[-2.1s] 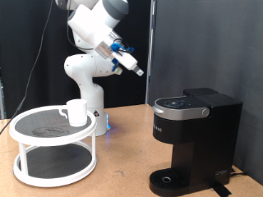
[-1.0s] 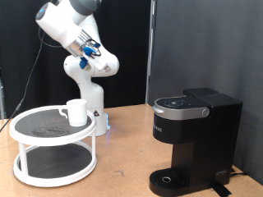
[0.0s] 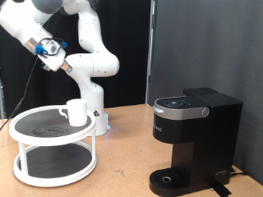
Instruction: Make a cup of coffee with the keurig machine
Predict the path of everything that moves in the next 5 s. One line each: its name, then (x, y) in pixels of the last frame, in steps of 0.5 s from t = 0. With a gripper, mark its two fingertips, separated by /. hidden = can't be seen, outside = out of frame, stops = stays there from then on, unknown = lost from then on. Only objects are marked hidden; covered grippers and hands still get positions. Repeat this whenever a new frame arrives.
white mug: (76, 112) (76, 112) (76, 112) (76, 112) (76, 112) (76, 112) (76, 111) (79, 103) (83, 90) (97, 98) (118, 95)
gripper: (71, 71)/(71, 71) (64, 79)/(64, 79) (66, 90)/(65, 95) (68, 98)/(67, 104) (67, 101)/(65, 107) (67, 104)/(65, 109) (66, 107)/(65, 108) (67, 104)/(67, 104) (72, 89)/(72, 89) (85, 95)/(85, 95) (105, 92)/(105, 92)

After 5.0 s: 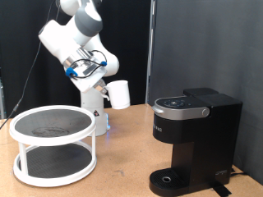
white mug: (118, 95) (122, 95) (124, 115) (128, 134) (133, 142) (137, 149) (144, 155) (157, 154) (165, 157) (166, 161) (168, 165)
gripper: (105, 92)/(105, 92) (111, 93)/(111, 93) (113, 109)/(113, 109) (117, 128)/(117, 128) (117, 142)/(117, 142) (120, 148)/(120, 148) (133, 149)/(133, 149) (147, 146)/(147, 146) (153, 150)/(153, 150) (155, 155)/(155, 155) (155, 154)/(155, 155)

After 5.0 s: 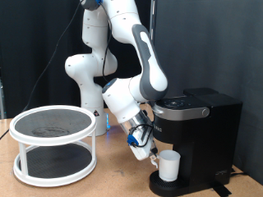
gripper: (155, 154)/(155, 155) (154, 149)/(153, 157) (144, 136)/(145, 146) (142, 129)/(146, 140) (144, 111)/(149, 120) (148, 99)/(155, 107) (155, 78)/(164, 82) (157, 66)/(166, 68) (162, 68)/(174, 66) (161, 71)/(175, 70) (159, 70)/(173, 70)

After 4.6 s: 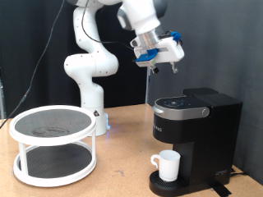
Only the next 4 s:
gripper: (159, 72)/(173, 72) (160, 70)/(173, 69) (159, 70)/(172, 73) (164, 69)/(179, 73) (165, 69)/(182, 73) (163, 79)/(175, 84) (168, 92)/(169, 93) (173, 102)/(173, 102) (174, 101)/(174, 101)

